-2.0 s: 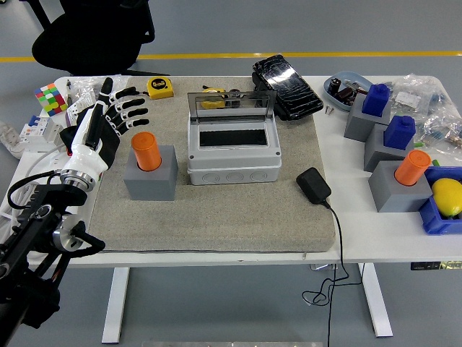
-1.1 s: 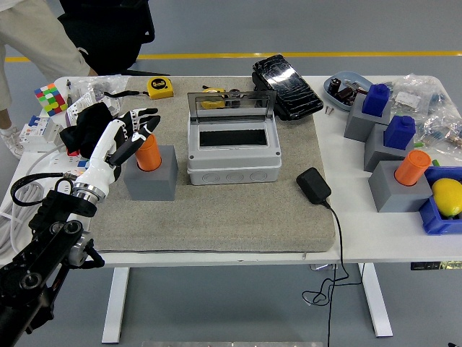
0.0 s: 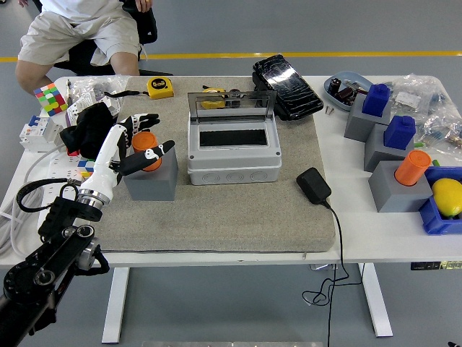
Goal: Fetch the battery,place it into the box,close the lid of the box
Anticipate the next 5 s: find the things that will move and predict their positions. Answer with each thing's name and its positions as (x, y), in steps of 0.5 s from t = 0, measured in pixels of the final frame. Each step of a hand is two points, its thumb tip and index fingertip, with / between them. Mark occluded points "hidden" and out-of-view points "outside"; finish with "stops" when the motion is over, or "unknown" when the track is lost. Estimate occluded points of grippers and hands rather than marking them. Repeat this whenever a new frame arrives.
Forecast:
orange cylindrical battery: (147, 151) (147, 151) (147, 153) (146, 150) (165, 136) (218, 119) (233, 125) (223, 126) (222, 130) (219, 139) (213, 140)
left robot hand: (173, 142)/(158, 116) (178, 150)/(162, 124) (178, 151)/(162, 134) (177, 137)/(162, 140) (201, 130)/(184, 127) (257, 139)/(241, 114) (255, 146)/(256, 118) (242, 146)/(242, 119) (248, 150)/(246, 118) (257, 152)/(258, 113) (275, 155)/(273, 115)
human hand on the right: (136, 4)/(140, 11) (146, 2)/(149, 9) (126, 10)/(136, 24) (123, 12)/(133, 25) (130, 9)/(138, 21) stops

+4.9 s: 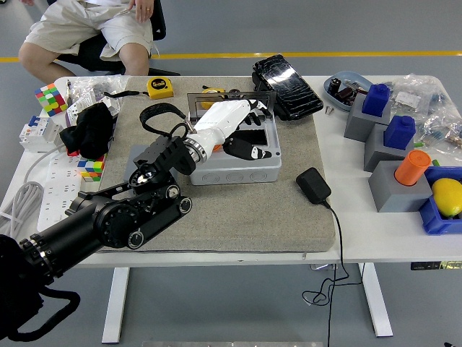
orange cylindrical battery: (213, 140) (211, 138) (211, 138) (211, 138) (222, 138) (245, 140) (250, 140) stops
transparent hinged box lid: (232, 106) (232, 106) (232, 106) (232, 106) (233, 106) (234, 106) (234, 106) (234, 106) (235, 109) (236, 116) (236, 127)
left robot hand: (271, 155)/(269, 115) (294, 155)/(288, 114) (240, 160)/(231, 123) (216, 169)/(205, 135) (233, 174)/(222, 140) (283, 175)/(274, 140) (286, 121)/(275, 83) (266, 103)/(251, 68) (272, 126)/(261, 88) (279, 149)/(271, 108) (283, 161)/(275, 121)
human hand on the left: (33, 1)/(30, 4) (33, 8)/(25, 9) (35, 10)/(29, 14) (60, 20)/(55, 27) (77, 35)/(73, 43) (86, 48)/(81, 53) (90, 51)/(85, 57) stops
human hand on the right: (129, 9)/(138, 21) (131, 9)/(139, 20) (141, 17)/(149, 28) (139, 26)/(144, 35) (182, 47)/(190, 58) (215, 91)/(227, 98) (225, 106)/(240, 111) (215, 100)/(232, 108) (214, 101)/(230, 108) (212, 104)/(228, 108) (210, 105)/(228, 108)

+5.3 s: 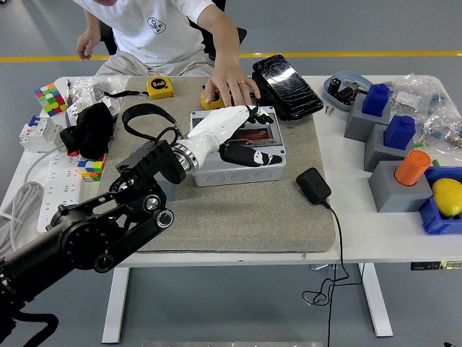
left robot hand: (281, 159)/(273, 121) (222, 113)/(206, 83) (138, 90)/(118, 74) (132, 99)/(113, 85) (127, 98)/(108, 85) (129, 107)/(110, 93) (133, 111)/(114, 97) (137, 115)/(119, 100) (137, 115)/(118, 100) stops
right robot hand: outside (447, 346)/(461, 346) outside (448, 342)/(461, 346) (445, 338)/(460, 344) (451, 342)/(461, 346) (452, 342)/(461, 346) (452, 342)/(461, 346) (453, 341)/(461, 345) stops
human hand on the left: (88, 54)/(82, 59) (69, 51)/(63, 57) outside outside outside outside outside outside outside outside outside
human hand on the right: (208, 100)/(228, 106) (181, 60)/(194, 61) outside outside outside outside outside outside outside outside outside

